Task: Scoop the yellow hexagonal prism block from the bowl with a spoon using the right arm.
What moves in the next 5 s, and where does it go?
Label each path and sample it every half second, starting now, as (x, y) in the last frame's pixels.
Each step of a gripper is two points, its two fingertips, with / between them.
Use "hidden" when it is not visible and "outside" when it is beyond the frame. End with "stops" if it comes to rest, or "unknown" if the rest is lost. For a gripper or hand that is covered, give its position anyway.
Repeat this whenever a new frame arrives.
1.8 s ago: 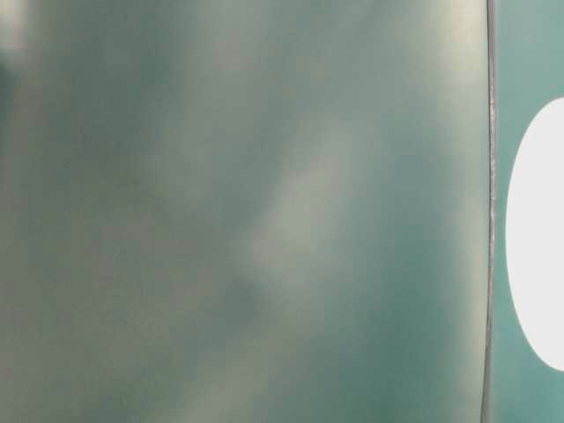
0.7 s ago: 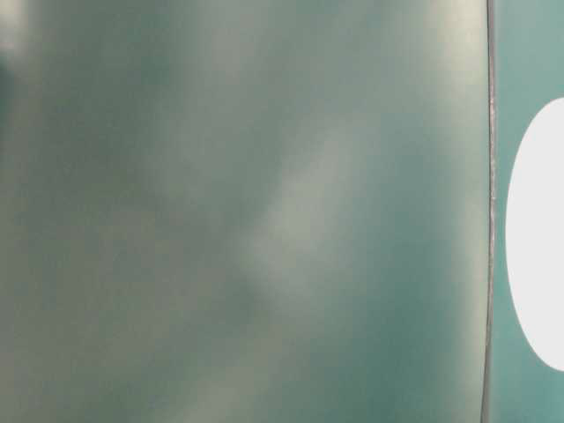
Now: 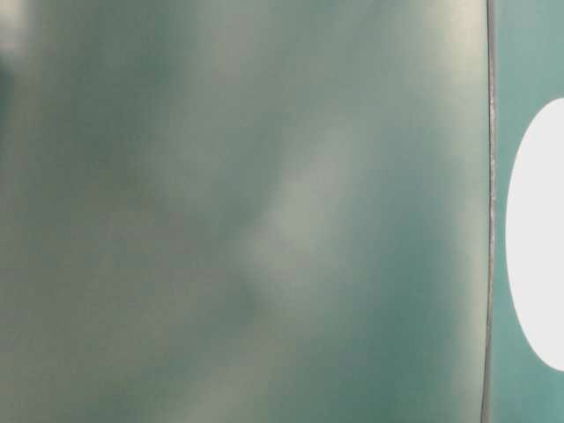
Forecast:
red plastic spoon: hidden hidden hidden hidden hidden hidden hidden (540, 34) (475, 53) (438, 88) (458, 123)
robot's right gripper: outside outside outside outside outside outside outside outside outside (365, 19)/(375, 35) (370, 94)/(384, 101)

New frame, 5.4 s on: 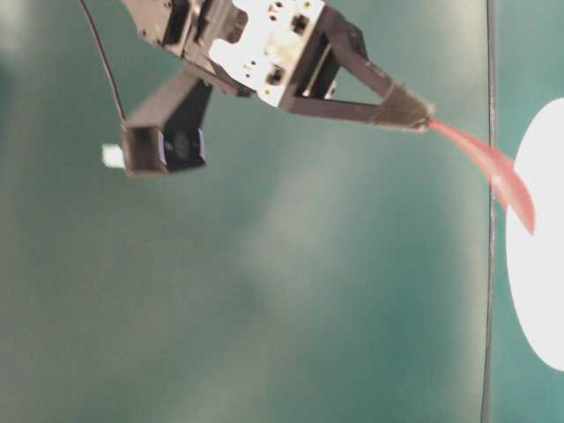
red plastic spoon: (474, 152) (495, 141) (516, 131) (540, 126) (545, 163) (543, 203) (537, 236) (534, 244) (529, 233) (523, 237) (525, 248)
robot's right gripper: (410, 118)/(420, 119) (441, 97)/(442, 99) (465, 106)/(460, 106) (500, 107)/(491, 109) (517, 151)/(506, 147) (506, 200)/(496, 193) (493, 235)/(483, 224) (487, 239)/(478, 228) (478, 215)/(469, 206) (475, 212)/(466, 203) (474, 228)/(465, 217)

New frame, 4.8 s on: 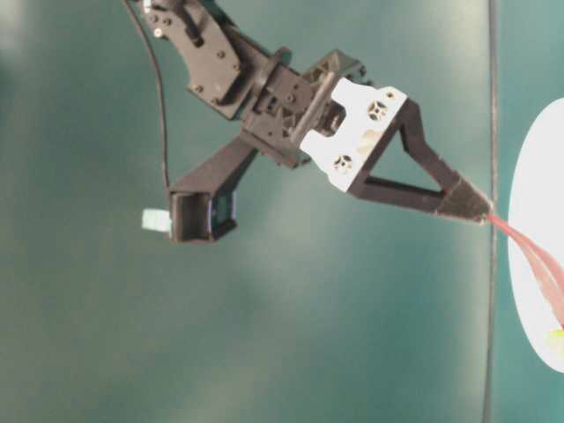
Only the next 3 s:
red plastic spoon: (523, 245) (528, 252) (527, 238) (476, 212) (445, 184) (409, 176) (392, 180)
yellow hexagonal block: (558, 342) (560, 322) (554, 314) (484, 271) (444, 242) (404, 236) (385, 240)
robot's right gripper: (473, 221)/(464, 212) (483, 227)/(473, 217) (491, 211)/(479, 202) (439, 162)/(435, 157) (407, 124)/(408, 124) (368, 111)/(373, 114) (349, 121)/(357, 122)

